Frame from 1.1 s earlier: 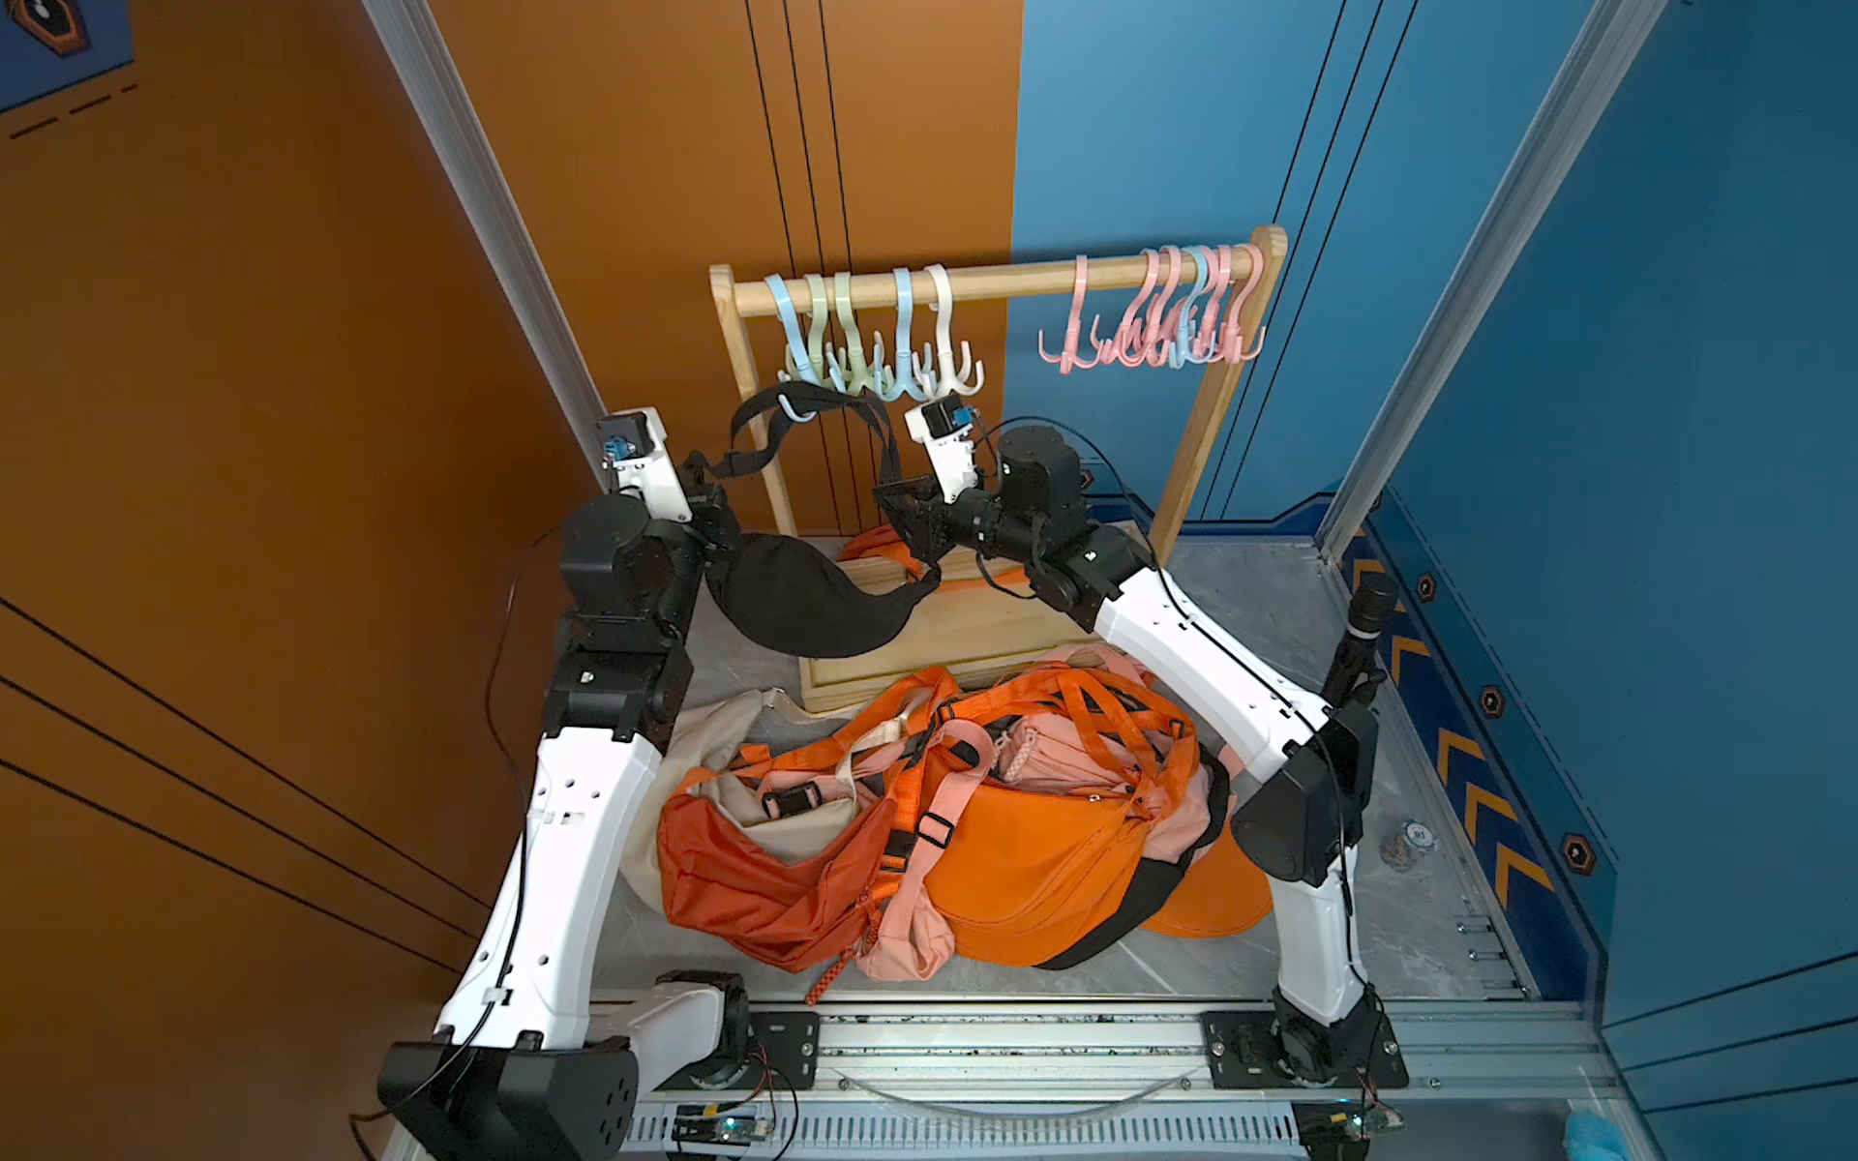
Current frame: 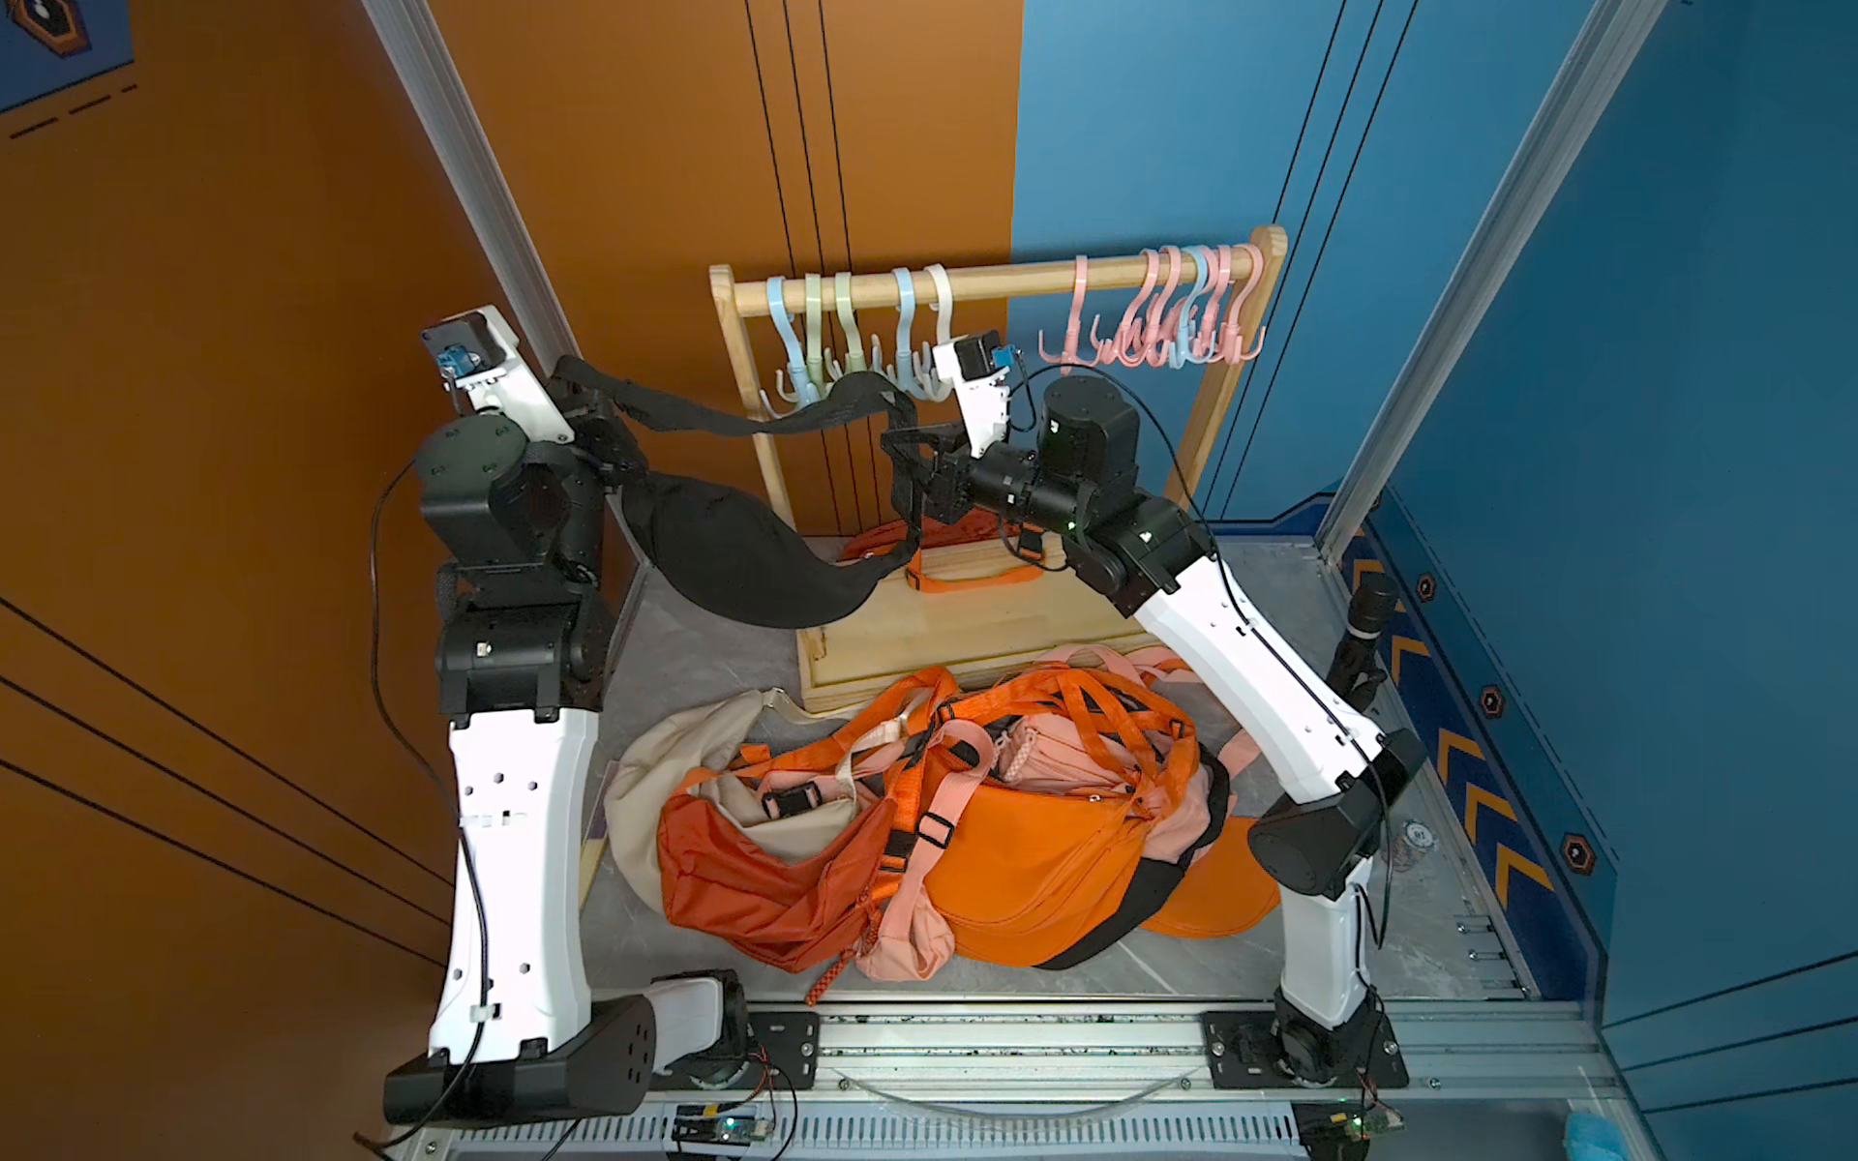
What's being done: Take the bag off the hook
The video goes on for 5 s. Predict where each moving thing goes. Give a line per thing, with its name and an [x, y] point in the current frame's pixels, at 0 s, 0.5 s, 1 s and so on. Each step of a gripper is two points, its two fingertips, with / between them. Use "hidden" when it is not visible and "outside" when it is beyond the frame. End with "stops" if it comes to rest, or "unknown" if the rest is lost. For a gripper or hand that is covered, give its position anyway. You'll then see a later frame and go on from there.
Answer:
black sling bag: [743, 525] [731, 641] [645, 778] [693, 865] [730, 857] [748, 852] stops
left gripper: [581, 398]/[595, 412] [525, 531]/[543, 543] [450, 760]/[464, 778] [578, 747]/[592, 762] [646, 715]/[659, 730] [686, 690]/[702, 712] [694, 698]/[723, 734] [712, 700]/[751, 729] [746, 679]/[788, 681] [749, 687]/[801, 681] [741, 712]/[823, 716]
right gripper: [886, 438]/[883, 450] [883, 522]/[883, 537] [822, 702]/[822, 717] [808, 738]/[805, 752] [852, 713]/[847, 728] [874, 693]/[877, 717] [869, 686]/[882, 721] [947, 671]/[957, 711] [1102, 645]/[1102, 688] [1189, 686]/[1183, 722] [1205, 714]/[1197, 746]

